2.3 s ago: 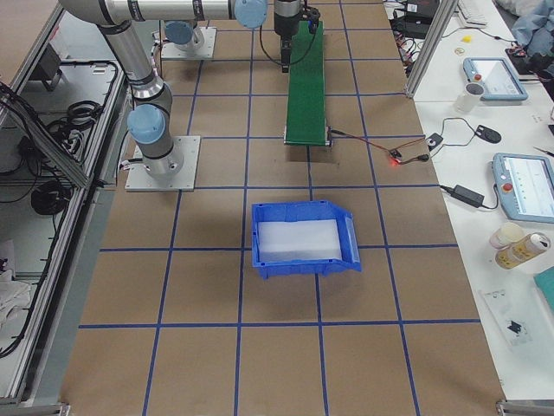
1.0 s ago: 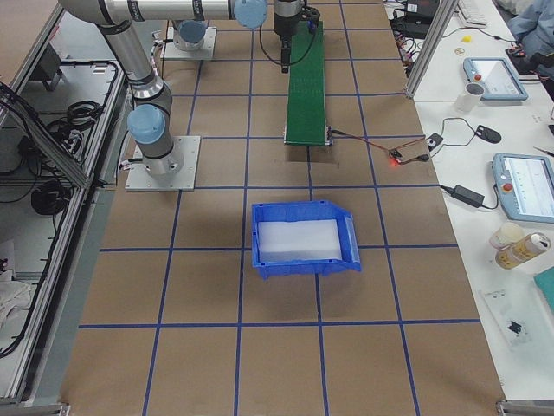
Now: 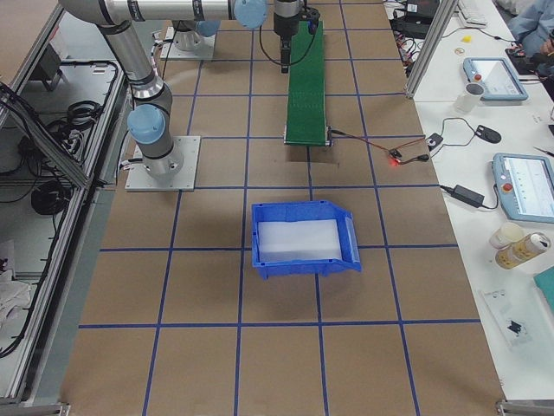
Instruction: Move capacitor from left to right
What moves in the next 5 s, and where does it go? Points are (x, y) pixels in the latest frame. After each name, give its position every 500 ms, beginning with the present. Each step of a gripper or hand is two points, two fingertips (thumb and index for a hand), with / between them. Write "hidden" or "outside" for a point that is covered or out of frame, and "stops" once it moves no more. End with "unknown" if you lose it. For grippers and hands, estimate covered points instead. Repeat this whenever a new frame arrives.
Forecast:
robot's left gripper: outside outside outside outside/(281, 3) outside/(280, 2) outside outside (314, 6)/(314, 9) (310, 20)/(311, 23) (308, 23)/(308, 26) (309, 17)/(310, 25)

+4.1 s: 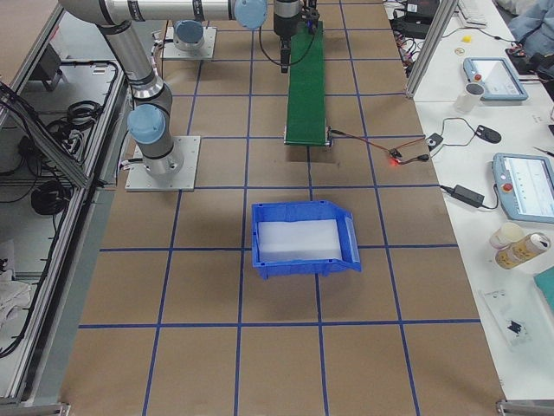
person's hand: outside outside outside (533, 17)/(525, 27) (519, 20)/(512, 29) (506, 22)/(500, 31) (506, 21)/(500, 30) (506, 20)/(500, 29) (506, 19)/(500, 29) (505, 22)/(498, 31) (503, 25)/(495, 34)
robot's left gripper: (310, 21)/(310, 23) (308, 23)/(308, 26) (309, 16)/(310, 25) (300, 2)/(301, 12) outside/(296, 6) outside outside stops
robot's right gripper: (285, 56)/(284, 73) (285, 56)/(284, 73) (287, 60)/(286, 76) (305, 80)/(305, 96) (317, 90)/(317, 106) (309, 97)/(309, 113) (303, 100)/(304, 116) (302, 100)/(304, 116) (303, 101)/(304, 117) (306, 100)/(308, 116) (308, 98)/(310, 113)

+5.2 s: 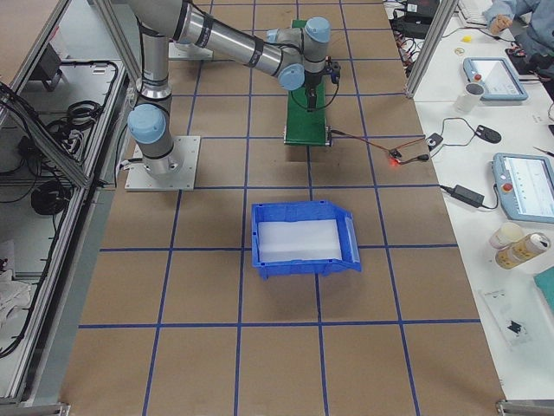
small dark cylindrical capacitor: hidden hidden (306, 95) (309, 99) (311, 104) (315, 119) (321, 158) (315, 203) (309, 232) (309, 243) (309, 250)
robot's right gripper: (308, 96)/(310, 112) (306, 90)/(307, 106) (307, 88)/(307, 104) (308, 95)/(309, 110) (308, 105)/(308, 111) (325, 106)/(326, 112) (331, 139)/(333, 145) (313, 207)/(315, 216) (307, 233)/(310, 242) (310, 234)/(313, 247) (318, 187)/(325, 211)

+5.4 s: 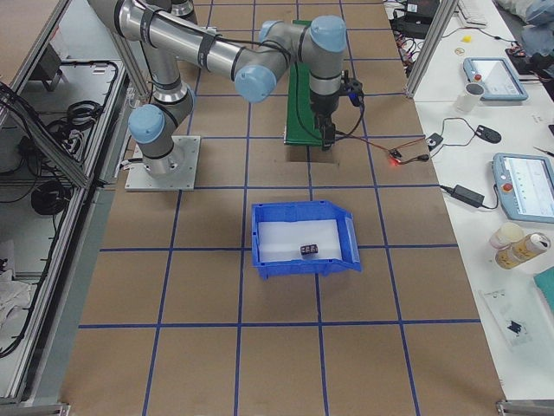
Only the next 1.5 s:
robot's right gripper: (318, 128)/(325, 148) (301, 75)/(306, 92) (285, 61)/(288, 77) (283, 55)/(287, 70)

